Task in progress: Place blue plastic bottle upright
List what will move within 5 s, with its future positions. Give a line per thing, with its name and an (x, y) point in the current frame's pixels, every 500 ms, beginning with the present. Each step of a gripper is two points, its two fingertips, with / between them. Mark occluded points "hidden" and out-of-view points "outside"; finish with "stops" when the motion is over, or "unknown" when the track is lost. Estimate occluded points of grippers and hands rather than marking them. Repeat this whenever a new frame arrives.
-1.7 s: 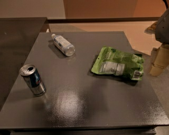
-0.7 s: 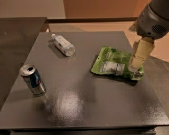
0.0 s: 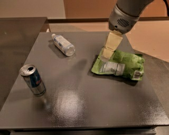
robot gripper: (104, 61)/(110, 28) (83, 56)/(95, 28) (68, 52)/(88, 28) (59, 48)/(86, 28) (55, 45)/(82, 25) (55, 44)/(82, 25) (53, 44)/(79, 27) (50, 47)/(76, 29) (51, 49)/(76, 31) (51, 51)/(76, 33) (50, 51)/(75, 34)

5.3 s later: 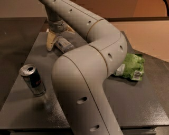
clear plastic bottle with blue label: (64, 45) (64, 45) (66, 44) (64, 40) (58, 35) (51, 32) (45, 30) (44, 31) (46, 33) (48, 36) (48, 37)
robot gripper: (49, 50)/(74, 33) (55, 49)/(70, 38) (59, 46)/(69, 39) (58, 42)/(67, 35) (53, 38)/(60, 31) (46, 35)/(52, 28) (41, 34)/(45, 25) (42, 36)/(45, 25) (43, 39)/(47, 27) (45, 42)/(49, 30) (45, 42)/(48, 31)

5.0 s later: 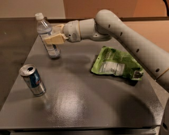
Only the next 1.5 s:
robot gripper: (45, 42)/(48, 31) (46, 43)/(49, 31) (46, 45)/(49, 33) (46, 46)/(49, 34)

